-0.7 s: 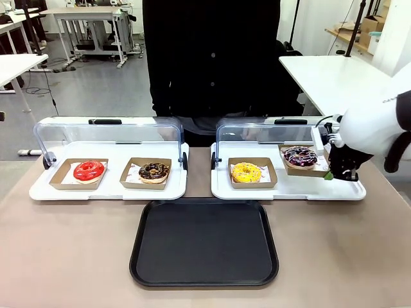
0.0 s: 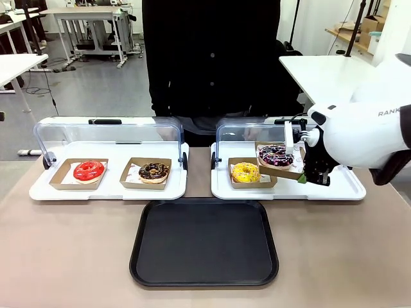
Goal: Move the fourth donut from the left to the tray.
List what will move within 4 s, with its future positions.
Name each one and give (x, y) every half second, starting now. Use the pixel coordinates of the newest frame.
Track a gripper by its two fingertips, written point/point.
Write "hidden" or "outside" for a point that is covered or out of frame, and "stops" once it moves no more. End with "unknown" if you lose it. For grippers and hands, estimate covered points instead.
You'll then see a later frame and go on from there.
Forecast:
pink-sprinkled chocolate donut in cardboard box: (281, 160) (265, 165) (246, 176) (213, 205) (202, 224) (201, 228) stops
robot's right gripper: (300, 181)/(301, 182) (304, 181)/(304, 181) (264, 197)/(264, 197) (231, 227)/(231, 228) (221, 247)/(221, 247) (219, 247)/(220, 258) (217, 234)/(218, 261) (219, 220)/(220, 254) (227, 216)/(230, 253)

